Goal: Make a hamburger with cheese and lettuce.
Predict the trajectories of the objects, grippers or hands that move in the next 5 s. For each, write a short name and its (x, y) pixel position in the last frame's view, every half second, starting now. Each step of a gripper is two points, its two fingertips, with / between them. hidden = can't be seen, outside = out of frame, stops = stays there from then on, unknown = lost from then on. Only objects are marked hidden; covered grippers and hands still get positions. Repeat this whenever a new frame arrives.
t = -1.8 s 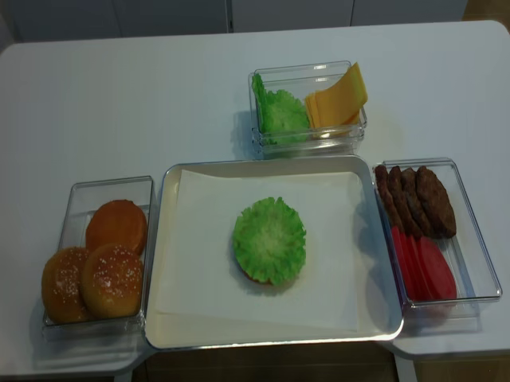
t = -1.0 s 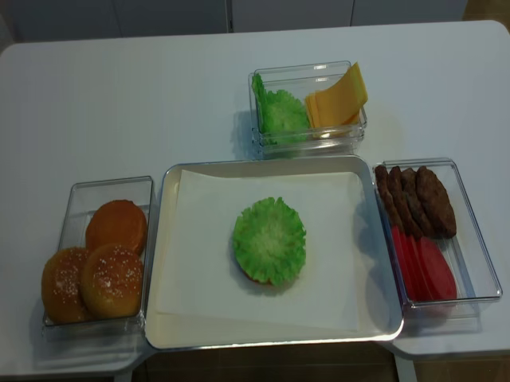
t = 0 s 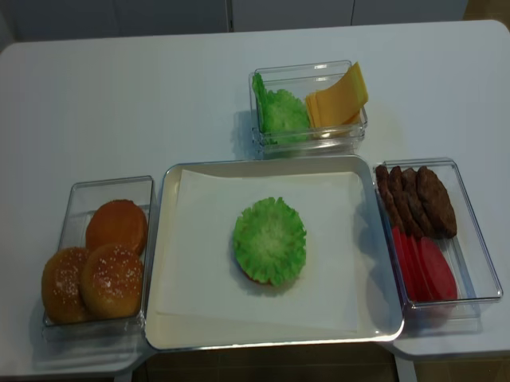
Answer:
black robot gripper: outside outside outside (454, 229)/(502, 223) (402, 251)/(456, 236) (391, 255)/(436, 241) (392, 253)/(424, 244) (396, 252)/(415, 246) (397, 251)/(412, 246) (399, 249)/(410, 245) (399, 238)/(408, 235)

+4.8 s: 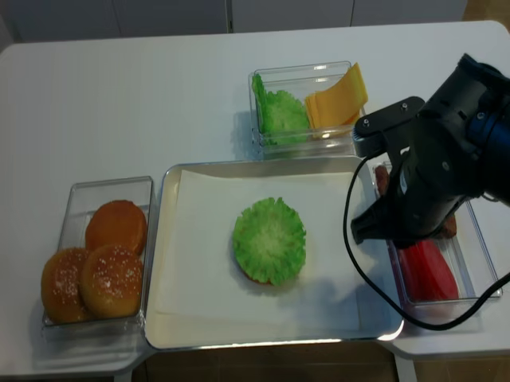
red tomato slice: (406, 260) (399, 236) (392, 211) (339, 201) (296, 208) (285, 215) (283, 211) (285, 215) (286, 219) (281, 225) (275, 233)
black robot gripper: (400, 247)/(409, 244) (396, 218)/(405, 216) (393, 189)/(402, 187) (334, 188)/(342, 184) (286, 199)/(294, 194) (275, 208)/(283, 204) (275, 206)/(283, 201) (277, 210)/(284, 205) (277, 213)/(284, 208) (260, 230)/(288, 209) (247, 245)/(288, 213)

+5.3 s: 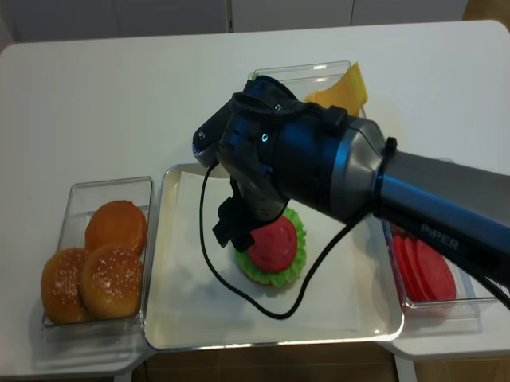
black robot gripper: (243, 251)/(287, 216) (239, 204)/(283, 173) (324, 126)/(370, 116) (383, 110)/(430, 107) (421, 165)/(471, 163) (465, 246)/(506, 252) outside outside outside outside outside

